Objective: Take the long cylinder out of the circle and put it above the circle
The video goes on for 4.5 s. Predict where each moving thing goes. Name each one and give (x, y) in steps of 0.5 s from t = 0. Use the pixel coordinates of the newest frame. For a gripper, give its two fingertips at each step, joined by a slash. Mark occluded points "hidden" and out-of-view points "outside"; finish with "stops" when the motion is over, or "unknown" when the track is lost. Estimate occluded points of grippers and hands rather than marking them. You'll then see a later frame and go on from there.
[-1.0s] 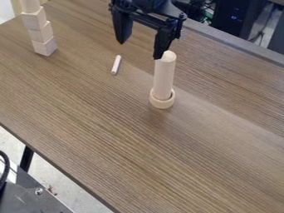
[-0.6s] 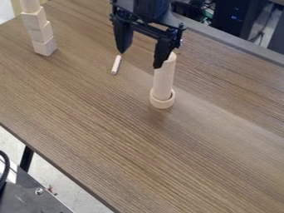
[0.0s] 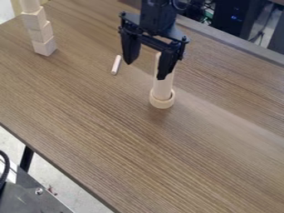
long wooden cylinder: (164, 76) (166, 71) (171, 58) (176, 44) (181, 31) (182, 36) (184, 42) (185, 44) (183, 47) (183, 47)
wooden ring: (162, 97) (163, 96) (163, 94) (163, 92) stops
black robot gripper: (128, 64)/(160, 79) (137, 60)/(168, 74) (145, 47)/(174, 58) (154, 33)/(179, 43) (163, 20)/(185, 28) (166, 25)/(186, 34) (170, 30)/(187, 40) (170, 32)/(188, 42) (164, 36)/(189, 50) (167, 29)/(195, 43)

